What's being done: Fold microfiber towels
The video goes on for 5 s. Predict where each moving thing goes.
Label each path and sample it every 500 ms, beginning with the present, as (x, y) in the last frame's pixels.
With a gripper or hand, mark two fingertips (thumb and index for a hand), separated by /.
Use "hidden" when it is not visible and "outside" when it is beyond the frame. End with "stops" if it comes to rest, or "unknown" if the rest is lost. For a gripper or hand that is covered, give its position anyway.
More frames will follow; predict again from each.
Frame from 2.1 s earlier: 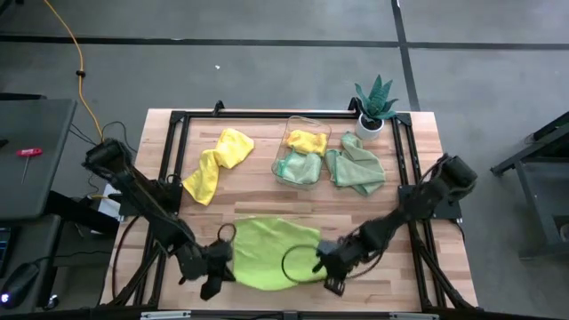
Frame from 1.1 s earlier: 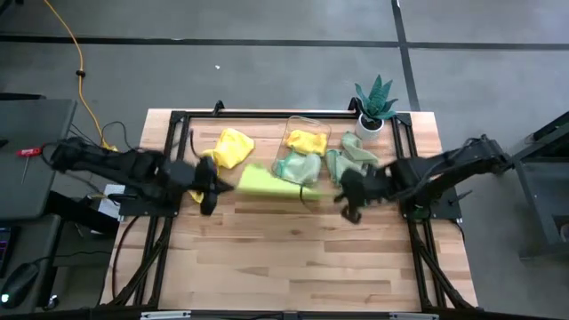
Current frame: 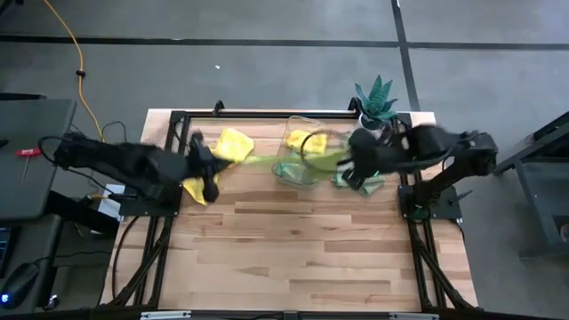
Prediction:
lime green microfiber towel: (298, 164) (277, 188) (284, 207) (280, 229) (278, 231) (276, 205) (272, 191) (265, 243) (260, 252) stops
robot's left gripper: (234, 160)/(234, 160) (231, 204)/(231, 204) (232, 242)/(232, 242) (237, 268)/(237, 268) (228, 271)/(228, 271) (220, 165)/(220, 165) (226, 204)/(226, 204) (211, 276)/(211, 276) (214, 281)/(214, 281) stops
robot's right gripper: (349, 152)/(349, 152) (336, 209)/(336, 209) (335, 241)/(335, 241) (341, 249)/(341, 249) (335, 253)/(335, 253) (345, 170)/(345, 170) (348, 208)/(348, 208) (335, 265)/(335, 265) (326, 269)/(326, 269) (300, 273)/(302, 269) (299, 276)/(301, 267)

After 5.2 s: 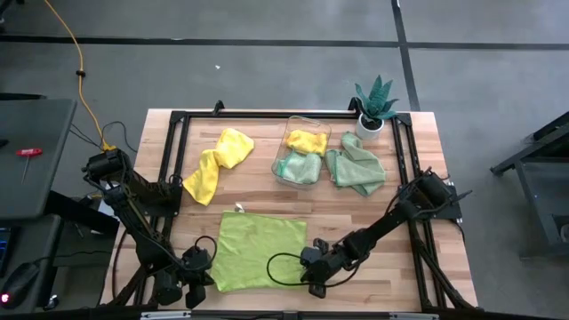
lime green microfiber towel: (260, 252) (260, 252) (260, 252) (264, 245) (264, 239) (264, 233) (263, 229) (263, 228) (264, 228) (264, 229) (263, 233)
robot's left gripper: (213, 283)/(213, 283) (214, 282)/(214, 282) (214, 282)/(214, 282) (219, 275)/(219, 275) (224, 238)/(224, 238) (217, 218)/(217, 218) (217, 219)/(217, 219) (219, 213)/(220, 215) (217, 212)/(221, 218) (222, 234)/(224, 241) (232, 250)/(232, 256)
robot's right gripper: (303, 280)/(304, 270) (298, 276)/(299, 266) (300, 271)/(300, 271) (312, 262)/(312, 262) (306, 236)/(306, 236) (309, 214)/(309, 214) (309, 210)/(309, 210) (308, 208)/(308, 207) (309, 217)/(314, 208) (302, 238)/(304, 228) (302, 247)/(302, 236)

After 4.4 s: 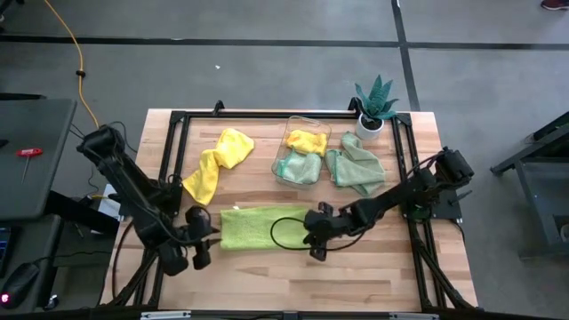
lime green microfiber towel: (264, 228) (263, 232) (262, 235) (261, 237) (261, 237) (261, 237) (262, 241) (263, 245) (263, 247) (265, 242) (266, 237)
robot's left gripper: (220, 232)/(221, 239) (231, 247)/(232, 254) (230, 255)/(230, 262) (225, 256)/(224, 264) (222, 258)/(220, 265) (223, 257)/(221, 264) (223, 257)/(221, 264) (224, 263)/(224, 264) (225, 264)/(225, 264) (228, 241)/(228, 241) (225, 234)/(226, 235)
robot's right gripper: (303, 240)/(305, 230) (302, 245)/(302, 234) (315, 260)/(315, 250) (312, 263)/(310, 252) (308, 258)/(307, 247) (303, 261)/(300, 250) (302, 259)/(300, 249) (306, 254)/(306, 253) (307, 249)/(307, 249) (308, 233)/(308, 233) (308, 228)/(308, 228)

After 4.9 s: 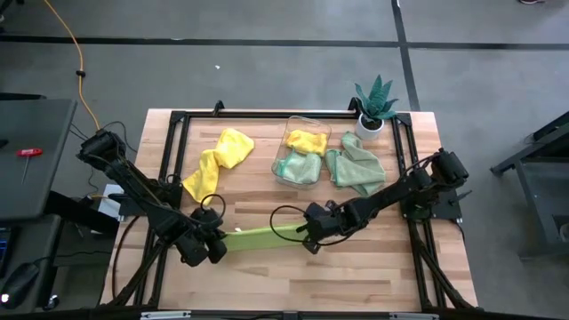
lime green microfiber towel: (266, 237) (267, 237) (269, 236) (269, 236) (269, 236) (269, 236) (279, 230) (310, 221) (307, 221) (302, 223) (296, 222)
orange cloth: hidden hidden hidden hidden hidden (557, 233) (482, 286) stops
robot's left gripper: (225, 235)/(226, 235) (222, 229)/(224, 231) (217, 225)/(220, 231) (213, 238)/(217, 242) (209, 240)/(214, 244) (219, 237)/(223, 241) (220, 233)/(222, 235) (240, 237)/(240, 237) (269, 227)/(269, 227) (272, 231)/(272, 231) (275, 230)/(275, 230)
robot's right gripper: (308, 229)/(308, 229) (307, 225)/(310, 222) (322, 227)/(330, 219) (316, 231)/(323, 229) (306, 233)/(314, 231) (305, 231)/(313, 231) (319, 225)/(320, 225) (348, 218)/(348, 218) (341, 221)/(341, 221) (323, 218)/(323, 218) (298, 223)/(298, 223)

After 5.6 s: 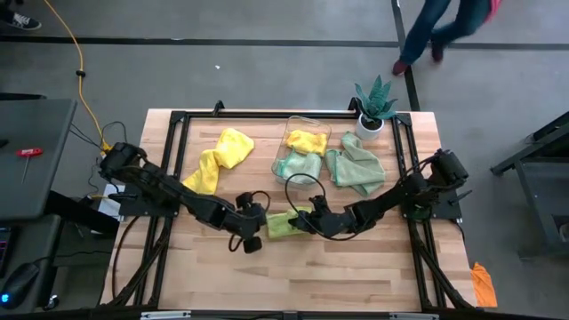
orange cloth: (482, 286) (482, 286) (482, 286) (482, 286) (482, 286) (482, 286) (498, 285) hidden hidden hidden hidden
pink cloth: (493, 9) (493, 60) (525, 106) hidden hidden hidden (496, 172) (502, 167) (529, 168) (523, 174) (517, 163)
hand on the left: outside (433, 27)/(427, 29) (445, 87)/(438, 88) (461, 186)/(455, 188) (474, 266)/(468, 269) (477, 269)/(470, 273) (521, 278)/(531, 284) outside outside outside (443, 73)/(437, 76)
hand on the right: outside (517, 39)/(521, 42) (538, 87)/(542, 92) outside outside outside outside outside outside (519, 177)/(528, 187) (537, 146)/(541, 152)
robot's left gripper: (266, 224)/(266, 224) (267, 230)/(267, 230) (269, 228)/(269, 228) (264, 230)/(264, 230) (268, 220)/(268, 220) (275, 234)/(275, 234) (273, 233)/(273, 233) (257, 232)/(257, 232) (253, 236)/(253, 236) (258, 231)/(258, 231) (263, 231)/(263, 231)
robot's right gripper: (289, 222)/(289, 222) (279, 224)/(279, 224) (277, 224)/(277, 224) (271, 224)/(277, 222) (291, 220)/(298, 215) (299, 225)/(304, 221) (310, 223)/(314, 219) (325, 226)/(335, 217) (324, 224)/(333, 225) (303, 225)/(313, 224) (299, 222)/(309, 222)

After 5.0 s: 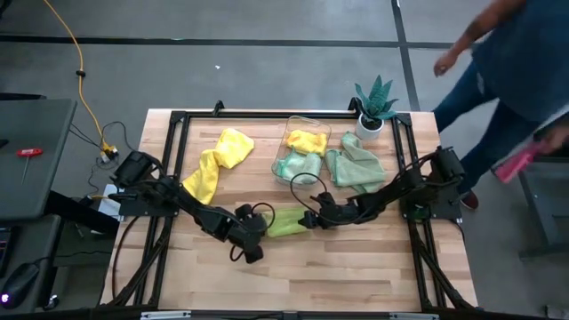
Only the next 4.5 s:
lime green microfiber towel: (288, 222) (285, 221) (293, 194) (300, 166) (303, 147) (299, 140) (302, 138) (308, 140) stops
pink cloth: (517, 163) (431, 101) (394, 80) (357, 58) (335, 45) hidden hidden hidden hidden hidden
hand on the left: (443, 73)/(437, 76) (422, 27)/(416, 29) outside outside outside outside outside outside outside outside
hand on the right: (537, 146)/(541, 152) (441, 80)/(443, 87) (400, 62)/(403, 68) (359, 43)/(363, 48) (334, 32)/(339, 36) outside outside outside outside outside
robot's left gripper: (263, 231)/(263, 231) (267, 228)/(267, 228) (256, 233)/(256, 233) (243, 214)/(243, 214) (245, 212)/(245, 212) (245, 212)/(245, 212) (245, 210)/(245, 210) (246, 208)/(246, 208) stops
robot's right gripper: (299, 222)/(309, 222) (293, 223)/(302, 222) (299, 220)/(299, 220) (309, 189)/(309, 189) (309, 134)/(309, 134) (296, 136)/(296, 136) (319, 145)/(319, 145) (314, 143)/(322, 143) (318, 138)/(330, 132) (340, 168)/(349, 164)

